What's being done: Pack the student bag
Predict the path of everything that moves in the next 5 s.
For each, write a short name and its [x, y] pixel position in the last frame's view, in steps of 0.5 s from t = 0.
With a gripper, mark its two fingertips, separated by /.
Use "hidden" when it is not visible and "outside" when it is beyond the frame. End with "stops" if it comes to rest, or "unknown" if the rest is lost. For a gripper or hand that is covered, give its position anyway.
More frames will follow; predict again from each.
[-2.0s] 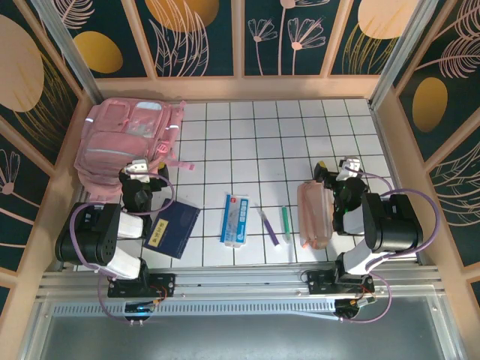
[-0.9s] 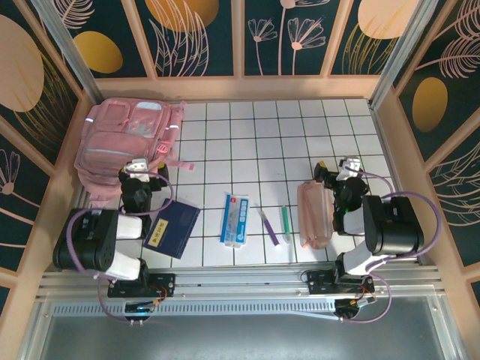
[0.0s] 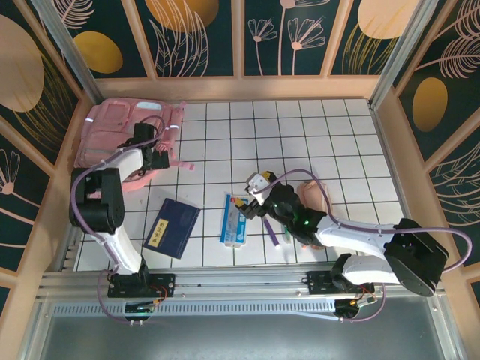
pink backpack: [127, 144] [128, 144] [163, 152] [185, 158] [203, 162] [202, 161] [202, 160] [217, 169] [221, 167] [223, 166] [225, 162]
robot's left gripper: [135, 165]/[160, 162] [155, 162]/[155, 162] [208, 144]/[209, 144] [226, 146]/[242, 156] [201, 157]/[214, 174] [207, 169]/[218, 187] [213, 170]/[213, 170] [215, 172]/[215, 173] [218, 167]/[218, 168] [220, 162]/[220, 162] [219, 159]/[219, 159]
robot's right gripper: [240, 198]/[259, 178] [242, 196]/[264, 177] [267, 164]/[295, 161] [282, 175]/[305, 167] [266, 179]/[280, 162] [266, 180]/[279, 162] [266, 175]/[276, 156] [262, 177]/[268, 159] [273, 177]/[279, 165] [271, 173]/[277, 161] [270, 169]/[270, 169]

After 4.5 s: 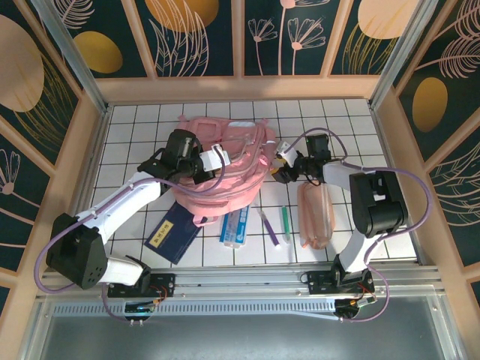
pink backpack: [223, 166] [225, 162] [227, 158] [230, 154] [235, 152] [238, 151] stops
robot's left gripper: [219, 162]/[220, 162] [219, 159]/[219, 159] [222, 150]/[222, 151] [230, 153]/[230, 153] [234, 150]/[240, 154] [210, 169]/[220, 167] [217, 202]/[226, 198] [230, 201]/[240, 199] [228, 197]/[238, 195] [233, 198]/[242, 196] [237, 201]/[240, 201]
robot's right gripper: [271, 173]/[277, 161] [270, 169]/[270, 169] [268, 177]/[268, 176] [248, 190]/[248, 190] [237, 194]/[237, 194] [233, 200]/[233, 200] [232, 203]/[240, 207] [266, 182]/[275, 190] [257, 180]/[263, 190] [253, 187]/[255, 190] [254, 189]/[254, 190]

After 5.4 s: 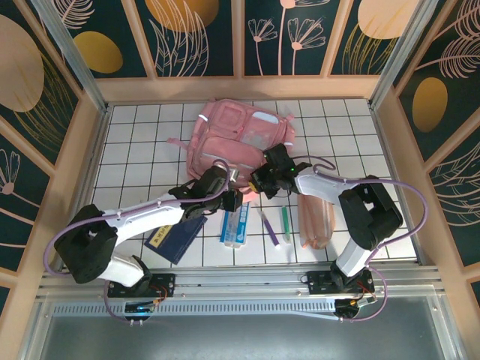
robot's left gripper: [239, 197]/[241, 198] [230, 210]/[239, 209] [234, 207]/[244, 204] [235, 198]/[242, 196] [235, 196]/[243, 194] [234, 195]/[235, 194] [228, 192]/[228, 192] [209, 192]/[209, 192] [236, 195]/[236, 195] [242, 195]/[242, 195] [242, 194]/[242, 194]
robot's right gripper: [251, 185]/[251, 185] [251, 185]/[251, 185] [251, 185]/[251, 185] [250, 184]/[251, 185] [250, 185]/[250, 185] [250, 184]/[250, 184] [255, 178]/[255, 178] [268, 169]/[268, 169] [266, 173]/[274, 181] [269, 176]/[275, 186] [265, 180]/[269, 189]

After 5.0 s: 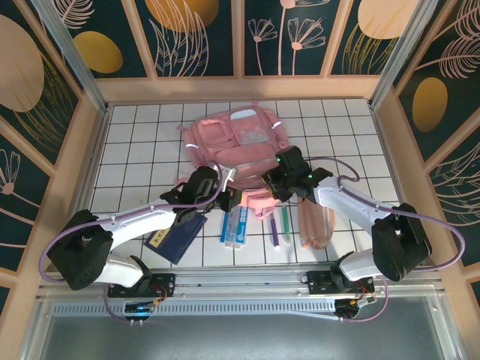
robot's left gripper: [242, 194]/[242, 194] [244, 194]/[244, 194] [243, 196]/[243, 196] [234, 204]/[234, 204] [236, 204]/[236, 204] [234, 201]/[234, 201] [212, 199]/[212, 199] [199, 187]/[199, 187] [217, 187]/[217, 187] [224, 194]/[224, 194] [225, 196]/[225, 196]
robot's right gripper: [264, 180]/[269, 189] [263, 178]/[267, 187] [262, 186]/[262, 187] [279, 171]/[280, 173] [287, 163]/[298, 167] [285, 174]/[285, 174] [291, 158]/[292, 158] [285, 161]/[293, 161] [252, 196]/[256, 186] [244, 203]/[243, 194] [243, 196]/[243, 189]

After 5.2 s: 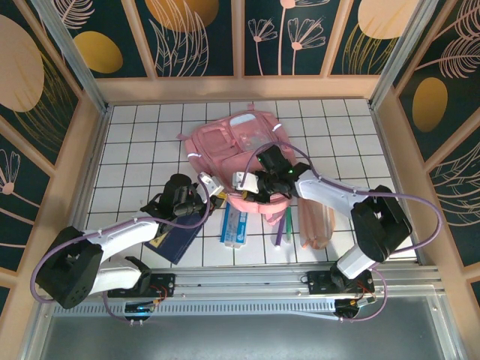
pink backpack: [243, 161] [244, 162] [246, 163] [247, 164] [249, 164] [250, 165] [250, 165] [245, 161] [240, 156] [238, 152] [237, 145]
robot's left gripper: [225, 196]/[225, 196] [226, 197]/[226, 197] [223, 199]/[223, 199] [214, 184]/[214, 184] [205, 168]/[208, 171] [216, 164]/[227, 183] [240, 172]/[241, 173] [231, 164]/[231, 164] [228, 160]/[228, 161] [219, 146]/[221, 150] [196, 132]/[209, 140]
robot's right gripper: [243, 196]/[243, 193] [241, 205]/[240, 197] [240, 205]/[240, 205] [250, 177]/[250, 177] [255, 179]/[255, 179] [251, 175]/[251, 174] [248, 180]/[250, 175] [273, 148]/[299, 148] [275, 163]/[284, 186] [269, 156]/[269, 158] [252, 148]/[253, 152]

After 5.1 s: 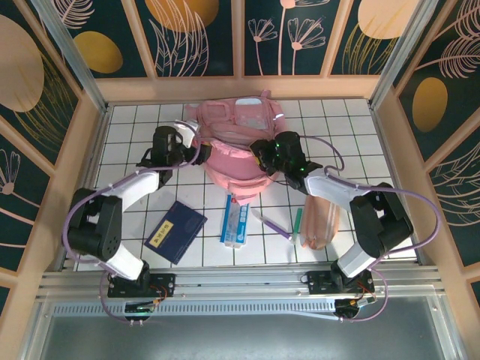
navy notebook with yellow label: [175, 232] [175, 232] [175, 232] [175, 232] [175, 232] [175, 230] [171, 225] [168, 223] [169, 222] [173, 223] [173, 223]
robot's left gripper: [188, 136]/[208, 145] [165, 190]/[190, 182] [160, 223]/[176, 214] [160, 231]/[170, 223] [160, 233]/[169, 223] [161, 232]/[169, 223] [159, 231]/[168, 221] stops
robot's right gripper: [252, 147]/[255, 155] [256, 156]/[269, 174] [207, 220]/[220, 235] [188, 216]/[198, 228] [190, 222]/[204, 235] [186, 224]/[196, 232] [182, 214]/[190, 218] [174, 210]/[181, 215] [182, 210]/[190, 216] [188, 214]/[199, 221] [184, 217]/[194, 222]

